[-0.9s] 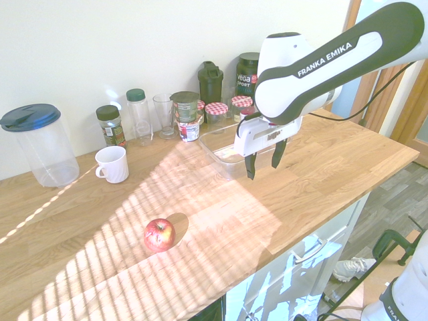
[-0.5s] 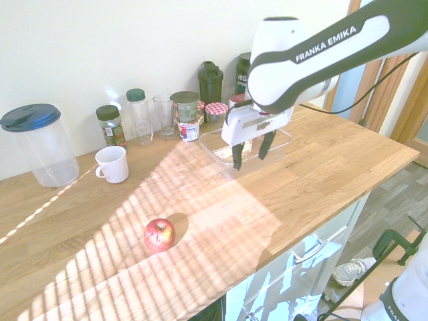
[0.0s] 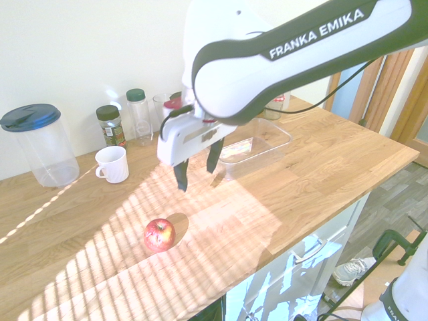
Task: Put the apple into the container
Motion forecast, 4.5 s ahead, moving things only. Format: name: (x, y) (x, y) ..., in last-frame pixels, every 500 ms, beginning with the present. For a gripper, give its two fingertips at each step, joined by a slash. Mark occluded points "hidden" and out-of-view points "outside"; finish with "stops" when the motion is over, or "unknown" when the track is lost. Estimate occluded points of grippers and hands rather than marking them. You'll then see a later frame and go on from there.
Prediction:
red apple: (159, 235) (159, 235) (159, 235) (159, 235) (160, 202) (194, 137) (234, 125) (242, 137) (241, 144) (239, 146)
robot gripper: (183, 191)/(210, 173) (153, 241)/(176, 211) (147, 252)/(171, 220) (147, 251)/(169, 224) (149, 213)/(169, 192) (183, 143)/(204, 130) (224, 129)/(244, 120) (232, 141)/(251, 132) (231, 148)/(249, 139) (229, 147)/(249, 138)

